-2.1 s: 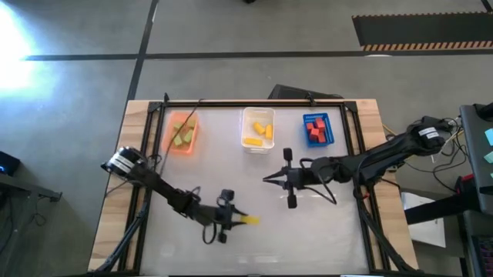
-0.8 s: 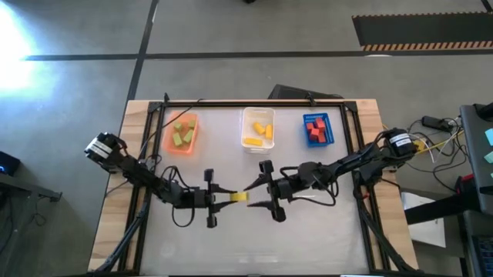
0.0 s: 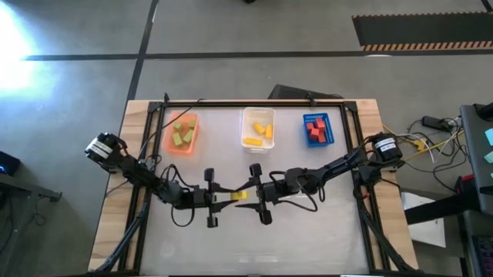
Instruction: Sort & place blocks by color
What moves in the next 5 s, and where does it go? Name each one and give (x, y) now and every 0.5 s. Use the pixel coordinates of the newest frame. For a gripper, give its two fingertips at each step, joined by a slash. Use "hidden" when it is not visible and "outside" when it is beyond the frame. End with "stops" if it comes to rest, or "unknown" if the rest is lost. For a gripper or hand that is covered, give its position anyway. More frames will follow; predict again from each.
yellow block: (240, 195) (240, 197) (241, 192) hidden hidden (260, 127) stops
yellow block: (259, 128) (259, 128) (259, 128) (259, 128) hidden hidden hidden hidden (260, 140) stops
robot's left gripper: (237, 193)/(238, 198) (237, 193)/(238, 201) (235, 184)/(237, 200) (227, 177)/(231, 191) (227, 177)/(230, 191) (227, 177)/(231, 191) (227, 177)/(231, 191) (227, 176)/(231, 191) (213, 199)/(213, 202) (197, 163)/(197, 163) (189, 157)/(189, 157)
robot's right gripper: (235, 205)/(233, 192) (234, 201)/(233, 196) (229, 199)/(228, 194) (242, 171)/(243, 166) (248, 134)/(249, 131) (258, 125)/(260, 122) (257, 125)/(261, 121) (253, 126)/(257, 122) (264, 159)/(265, 156) (294, 149)/(294, 148) (310, 149)/(310, 149)

